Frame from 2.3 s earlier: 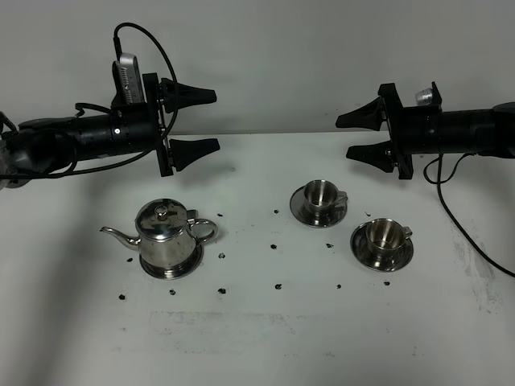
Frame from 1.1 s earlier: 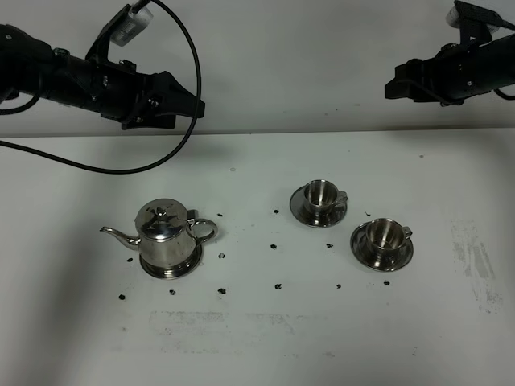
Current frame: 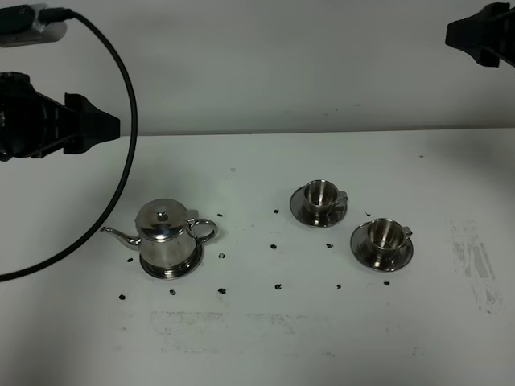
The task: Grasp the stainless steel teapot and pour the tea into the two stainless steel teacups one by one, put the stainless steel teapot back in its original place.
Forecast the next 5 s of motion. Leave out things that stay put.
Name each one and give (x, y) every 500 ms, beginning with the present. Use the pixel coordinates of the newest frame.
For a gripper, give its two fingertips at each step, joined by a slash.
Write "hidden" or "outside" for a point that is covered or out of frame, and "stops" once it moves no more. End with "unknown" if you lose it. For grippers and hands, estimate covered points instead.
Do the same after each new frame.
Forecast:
left gripper: (119, 129)/(87, 138) (115, 160)/(86, 163) (114, 180)/(90, 177) (140, 173)/(110, 184) (146, 174)/(115, 190) (157, 184)/(128, 200) (204, 196)/(177, 208) (232, 198)/(206, 200) (232, 225)/(209, 222) (229, 240)/(209, 235) (225, 253)/(207, 246)

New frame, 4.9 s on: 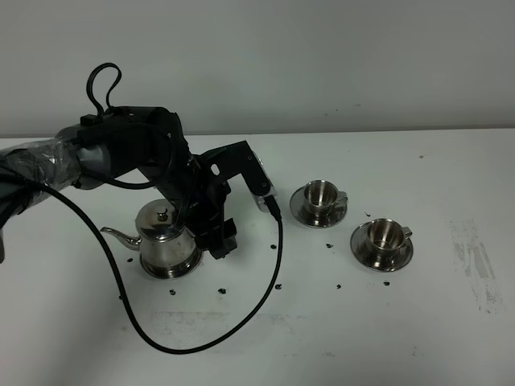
stainless steel teapot: (164, 235) (164, 236) (163, 239) (162, 240) (161, 241) stops
round steel teapot saucer: (171, 253) (170, 255) (169, 257) (168, 258) (167, 260) stops
left gripper: (227, 252)/(208, 245) (218, 260)/(202, 251) (225, 265)/(204, 257) (223, 271)/(200, 261) (214, 280)/(191, 268) (195, 289)/(174, 275) (193, 291)/(170, 274) (210, 282)/(183, 266) (189, 258)/(158, 248) (140, 250)/(102, 242) (156, 269)/(113, 261)

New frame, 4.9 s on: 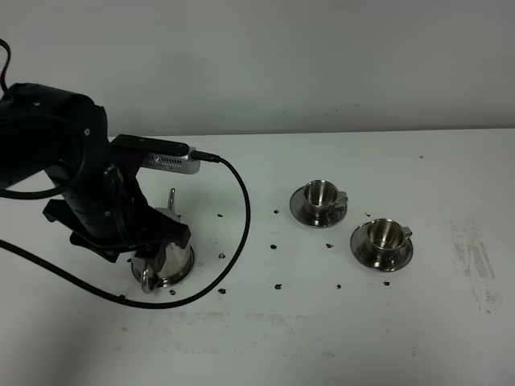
stainless steel teapot: (159, 244) (159, 244) (159, 244) (159, 244) (159, 244) (158, 240) (157, 219) (183, 165) (240, 147) (257, 156) (260, 156)
left gripper: (156, 269)/(113, 260) (153, 274)/(112, 270) (161, 276)/(122, 272) (163, 275)/(133, 272) (156, 278)/(138, 276) (150, 276)/(141, 274) (145, 255)/(136, 253) (168, 198)/(160, 195) (219, 177)/(213, 172) (223, 179)/(218, 172) (223, 174)/(220, 167)

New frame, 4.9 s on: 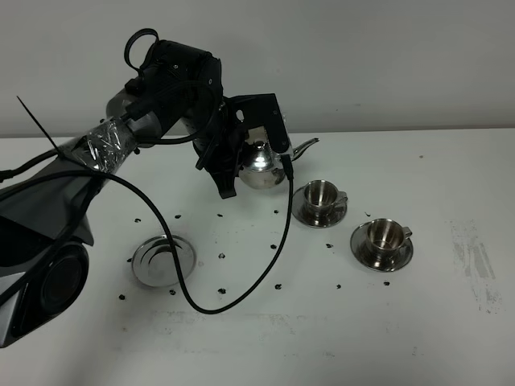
stainless steel teapot: (260, 156) (260, 156) (260, 156) (260, 155) (260, 152) (263, 146) (265, 148) (271, 145) (274, 142) stops
left gripper: (223, 175)/(220, 168) (222, 169)/(220, 161) (221, 162)/(220, 155) (220, 156)/(220, 148) (220, 149)/(222, 142) (225, 140)/(227, 133) (228, 138)/(231, 131) (236, 131)/(239, 125) (241, 124)/(245, 117) (245, 121)/(249, 115) (247, 119)/(252, 113)

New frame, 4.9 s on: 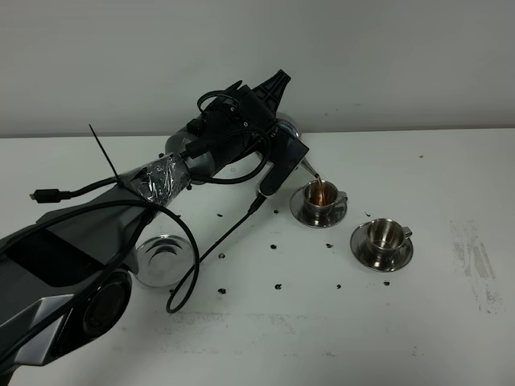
stainless steel teapot: (277, 141) (277, 140) (278, 139) (279, 138) (279, 137) (280, 136) (281, 134) (281, 134) (278, 147) (279, 138) (276, 157)
left gripper: (247, 119)/(252, 113) (249, 117)/(254, 111) (250, 115)/(255, 110) (251, 114)/(256, 109) (252, 113)/(257, 107) (253, 111)/(258, 106) (255, 110)/(260, 105) (256, 109)/(260, 104) (246, 127)/(251, 121) (243, 124)/(247, 118) (233, 156)/(233, 148)

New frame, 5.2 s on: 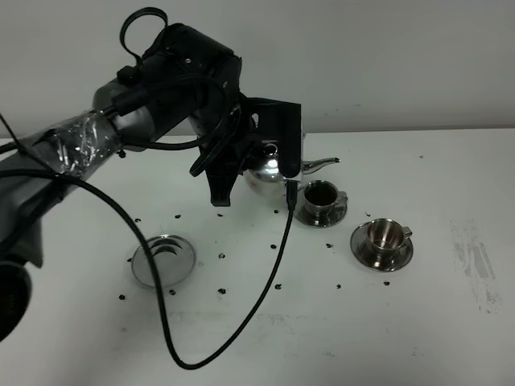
stainless steel teapot: (275, 165) (265, 218) (237, 238) (240, 253) (275, 226) (309, 199) (331, 180) (335, 173) (338, 166) (334, 170) (328, 166)
left gripper: (229, 168)/(228, 160) (226, 246)/(221, 239) (207, 270)/(199, 265) (212, 281)/(204, 276) (241, 248)/(236, 242) (270, 215)/(267, 208) (289, 188)/(288, 180) (293, 171)/(294, 163) (296, 153)/(300, 146) (295, 150)/(300, 143) (293, 143)/(299, 137)

